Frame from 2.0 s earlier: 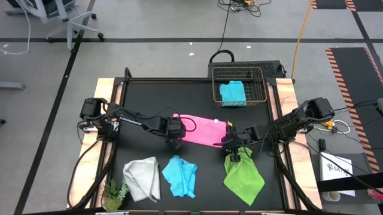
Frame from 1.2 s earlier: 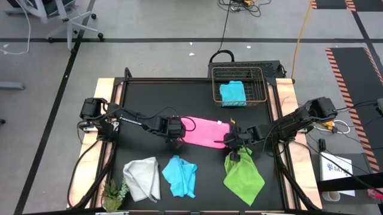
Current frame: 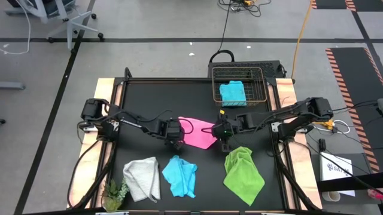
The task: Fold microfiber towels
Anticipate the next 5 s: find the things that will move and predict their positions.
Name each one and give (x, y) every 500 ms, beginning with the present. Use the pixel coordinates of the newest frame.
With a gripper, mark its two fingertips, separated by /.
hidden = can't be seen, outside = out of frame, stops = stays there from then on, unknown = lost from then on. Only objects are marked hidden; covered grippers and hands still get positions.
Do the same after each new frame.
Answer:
pink microfiber towel: (199, 133) (196, 132) (193, 133) (191, 134) (191, 133) (192, 134) (196, 136) (200, 139) (200, 140) (198, 139) (196, 140)
robot's left gripper: (174, 133)/(177, 136) (176, 133)/(179, 136) (176, 133)/(178, 136) (178, 129)/(179, 130) (175, 127)/(176, 128) (170, 124)/(174, 129) (176, 130)/(180, 134) (187, 140)/(190, 144) (189, 138)/(193, 142) (176, 130)/(178, 131) (173, 132)/(174, 132)
robot's right gripper: (213, 136)/(213, 136) (205, 133)/(205, 133) (200, 134)/(200, 134) (193, 134)/(193, 134) (194, 133)/(194, 133) (194, 133)/(194, 133) (194, 133)/(194, 133) (198, 132)/(198, 132) (199, 132)/(199, 132) (196, 132)/(196, 132) (185, 137)/(185, 137)

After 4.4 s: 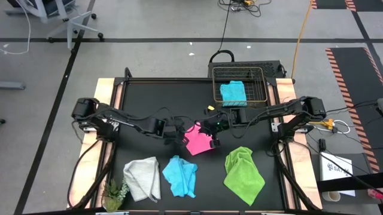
robot's left gripper: (181, 131)/(183, 133) (174, 132)/(174, 132) (173, 132)/(173, 132) (182, 137)/(182, 137) stops
robot's right gripper: (198, 132)/(198, 132) (186, 137)/(186, 137) (182, 136)/(182, 136) (181, 133)/(181, 132) (188, 133)/(187, 130) (197, 134)/(196, 131) stops

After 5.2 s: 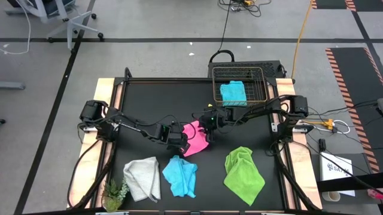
pink microfiber towel: (194, 139) (194, 139) (194, 137) (194, 136) (194, 131) (194, 130) (194, 130) (194, 130) (195, 130) (196, 130) (198, 132)
robot's left gripper: (180, 139)/(181, 139) (180, 139)/(181, 139) (180, 139)/(181, 139) (180, 135)/(181, 135) (180, 130)/(181, 130) (180, 129)/(181, 129) (183, 128)/(184, 128) (183, 128)/(183, 129) (183, 129)/(183, 129) (183, 129)/(184, 129) (186, 131)/(187, 132)
robot's right gripper: (198, 131)/(198, 128) (197, 134)/(197, 131) (196, 129)/(196, 129) (196, 121)/(196, 121) (198, 118)/(198, 117) (198, 118)/(198, 115) (201, 133)/(201, 130) (201, 139)/(201, 138) (209, 139)/(209, 139) (208, 138)/(207, 135) (210, 137)/(208, 132)

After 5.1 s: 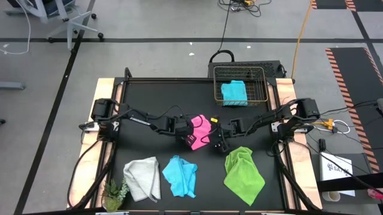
pink microfiber towel: (199, 132) (200, 134) (200, 134) (202, 134) (203, 134) (203, 133) (203, 133) (215, 90) (231, 76) (231, 72) (227, 72)
robot's left gripper: (188, 132)/(188, 132) (189, 131)/(189, 131) (189, 131)/(189, 131) (191, 134)/(192, 134) (193, 137)/(193, 138) (194, 137)/(194, 137) (194, 121)/(194, 121) (186, 110)/(186, 111) stops
robot's right gripper: (211, 138)/(209, 133) (212, 146)/(210, 141) (214, 149)/(212, 143) (214, 145)/(211, 140) (216, 142)/(214, 139) (214, 140)/(214, 140) (206, 129)/(206, 129) (221, 83)/(221, 83) (235, 69)/(235, 69) (234, 62)/(234, 62) (230, 66)/(230, 66)

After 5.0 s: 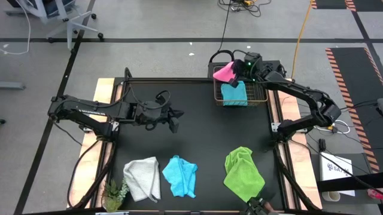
pink microfiber towel: (227, 72) (229, 82) (230, 94) (230, 95) stops
robot's right gripper: (230, 66)/(230, 66) (233, 87)/(233, 87) (234, 102)/(234, 102) (239, 101)/(240, 99) (239, 95)/(240, 91) (240, 98)/(240, 94) (245, 93)/(245, 89) stops

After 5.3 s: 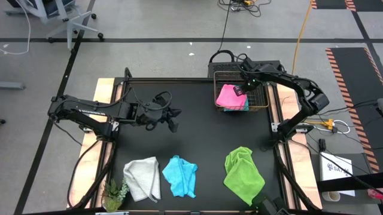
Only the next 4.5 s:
robot's left gripper: (181, 110)/(181, 111) (181, 110)/(181, 111) (181, 110)/(181, 111) (181, 110)/(181, 111) (181, 110)/(181, 111) (181, 110)/(182, 111) (181, 110)/(182, 111) (180, 109)/(181, 110) (177, 109)/(177, 110) (173, 122)/(173, 122)
robot's right gripper: (241, 92)/(247, 90) (243, 96)/(248, 94) (239, 93)/(244, 92) (241, 92)/(241, 92) (243, 90)/(243, 90) (246, 85)/(246, 85) (244, 90)/(246, 89) (236, 95)/(238, 91) (234, 102)/(236, 98) (220, 111)/(221, 107)

